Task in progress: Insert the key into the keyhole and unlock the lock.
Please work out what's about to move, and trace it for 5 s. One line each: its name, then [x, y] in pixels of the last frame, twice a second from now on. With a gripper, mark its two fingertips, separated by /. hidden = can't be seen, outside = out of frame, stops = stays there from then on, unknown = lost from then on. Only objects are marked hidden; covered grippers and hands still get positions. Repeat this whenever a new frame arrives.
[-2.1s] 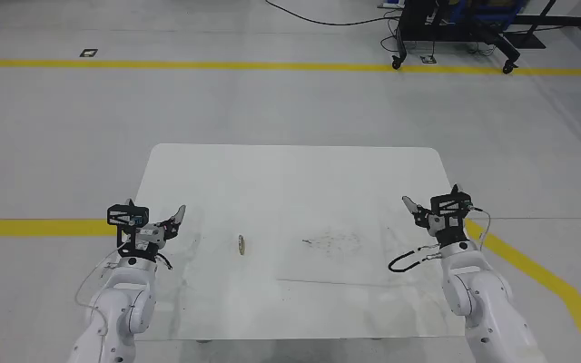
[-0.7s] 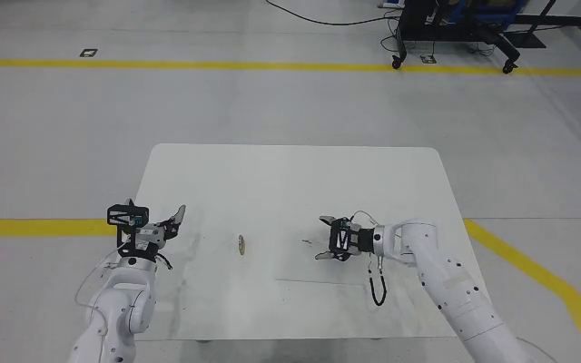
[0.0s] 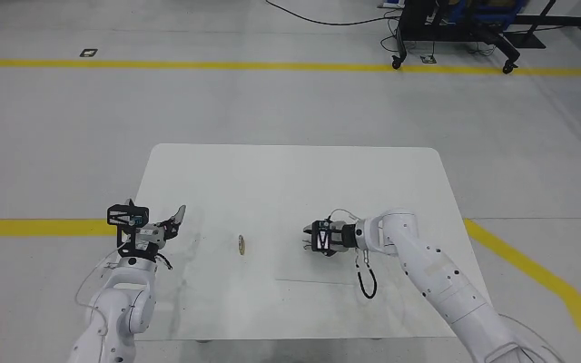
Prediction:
small silver key: [307, 241] [307, 241] [315, 239] [317, 232] [319, 224] [319, 218] [319, 214] [320, 201] [312, 201] [304, 200] [297, 199]
robot's left gripper: [132, 202]/[190, 209] [132, 202]/[190, 209] [131, 202]/[190, 209] [173, 182]/[230, 204] [248, 176]/[285, 218] [244, 174]/[285, 211] [242, 174]/[286, 210] [249, 184]/[269, 205] [275, 193]/[281, 224] [291, 201]/[292, 220] [295, 203]/[296, 211]
robot's right gripper: [305, 250]/[305, 228] [304, 240]/[304, 240] [310, 238]/[310, 237] [316, 229]/[316, 229] [321, 225]/[321, 224] [321, 212]/[321, 212] [321, 211]/[321, 211] [328, 195]/[328, 195] [314, 197]/[314, 197] [307, 192]/[307, 192] [300, 193]/[300, 193]

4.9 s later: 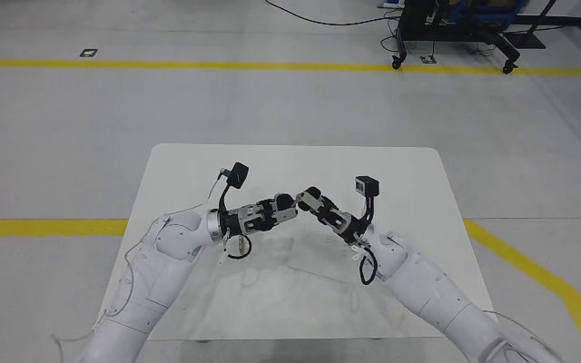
small silver key: [297, 200] [296, 199] [284, 189] [289, 205] [293, 221] [297, 231] [305, 228] [329, 212] stops
robot's left gripper: [295, 204]/[296, 214] [296, 203]/[296, 204] [281, 191]/[281, 191] [286, 205]/[286, 206] [296, 230]/[296, 231] [296, 230]/[297, 230] [297, 227]/[297, 228] [282, 211]/[295, 236] [224, 206]/[267, 239] [208, 248]/[259, 274] [224, 241]/[259, 256]
robot's right gripper: [301, 193]/[301, 193] [301, 194]/[301, 194] [306, 204]/[300, 191] [295, 225]/[301, 203] [298, 235]/[303, 219] [297, 232]/[299, 224] [298, 231]/[298, 231] [333, 213]/[333, 213] stops

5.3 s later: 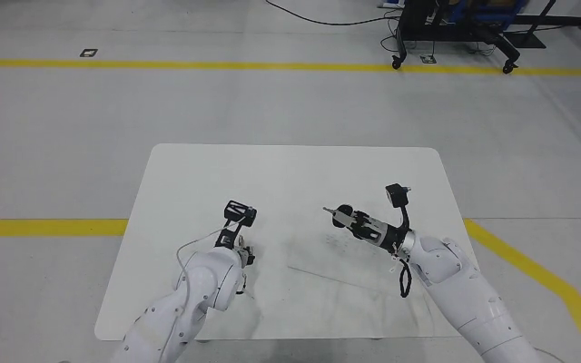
small silver key: [330, 211] [330, 211] [330, 211] [330, 211] [330, 211] [327, 209] [321, 205] [299, 195] [287, 190] [287, 190] [298, 193]
brass padlock: [241, 245] [241, 245] [241, 245] [241, 245] [241, 246] [253, 236] [273, 219] [283, 217] [275, 213] [262, 201] [267, 198]
robot's left gripper: [230, 241]/[254, 251] [243, 244]/[244, 244] [241, 244]/[242, 244] [235, 243]/[246, 247] [238, 242]/[244, 244] [248, 238]/[248, 238] [261, 217]/[261, 217] [284, 213]/[284, 213] [277, 199]/[277, 199] [271, 193]/[272, 193] [264, 193]/[264, 193]
robot's right gripper: [332, 213]/[332, 213] [332, 213]/[332, 213] [332, 213]/[332, 213] [332, 213]/[332, 213] [332, 213]/[332, 213] [332, 213]/[332, 213] [332, 213]/[332, 213] [301, 192]/[301, 192] [287, 193]/[287, 193] stops

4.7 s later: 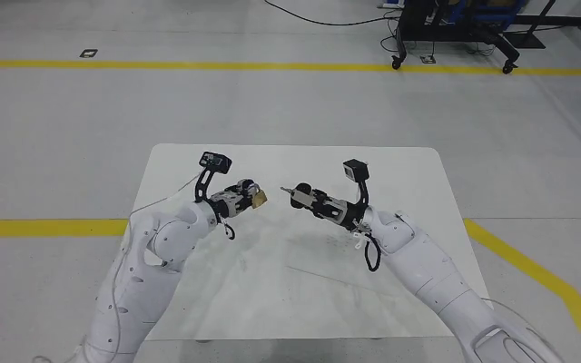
small silver key: [288, 191] [305, 195] [322, 199] [315, 204] [307, 210] [300, 216] [292, 210] [290, 205] [291, 202] [291, 199] [290, 195]
brass padlock: [257, 196] [274, 200] [290, 204] [288, 201] [285, 197] [282, 193] [283, 193] [284, 193] [284, 191] stops
robot's left gripper: [258, 188]/[259, 188] [282, 195]/[282, 195] [293, 196]/[293, 196] [293, 201]/[293, 200] [287, 189]/[287, 189] [286, 187]/[286, 186] [288, 187]/[288, 187] [289, 186]/[289, 186] [288, 184]/[288, 184] stops
robot's right gripper: [291, 193]/[291, 193] [303, 198]/[303, 198] [325, 201]/[324, 202] [314, 215]/[314, 215] [309, 217]/[309, 217] [301, 218]/[301, 218] [290, 212]/[290, 212] [292, 207]/[292, 207] [294, 203]/[294, 203] [293, 199]/[293, 199] [294, 185]/[296, 209]

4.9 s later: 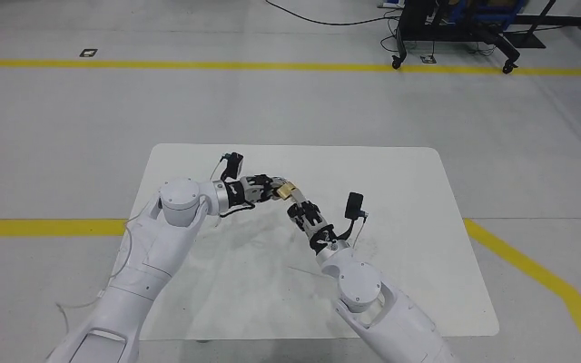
small silver key: [291, 196] [283, 191] [287, 197] [285, 192] [285, 191] [283, 191] stops
robot's right gripper: [294, 187]/[295, 205] [303, 179]/[302, 208] [296, 184]/[289, 196] [288, 186]/[288, 186] [289, 181]/[289, 181] [289, 189]/[286, 192] [285, 193]/[276, 207] [281, 191]/[277, 198] [282, 191]/[281, 192] [284, 188]/[279, 196] [281, 189]/[277, 199]

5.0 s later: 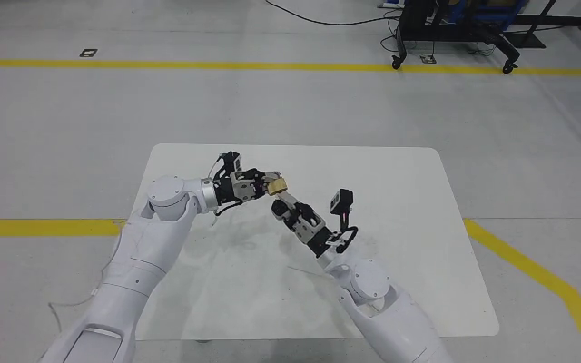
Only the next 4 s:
small silver key: [280, 193] [281, 192] [283, 191] [286, 193] [289, 194] [295, 199] [308, 221] [317, 235] [321, 244]
brass padlock: [276, 184] [277, 183] [279, 181] [279, 182] [279, 184] [284, 188] [299, 208] [308, 227] [313, 238]
robot's left gripper: [282, 177]/[282, 176] [283, 176]/[283, 176] [283, 172]/[283, 172] [287, 175]/[287, 175] [283, 170]/[283, 170] [277, 165]/[277, 164] [310, 205]/[311, 205] [319, 229]/[319, 229] [305, 228]/[329, 230]
robot's right gripper: [281, 189]/[277, 199] [281, 192]/[281, 192] [283, 194]/[283, 194] [288, 194]/[288, 194] [291, 193]/[291, 194] [315, 181]/[290, 216] [390, 179]/[351, 203] stops

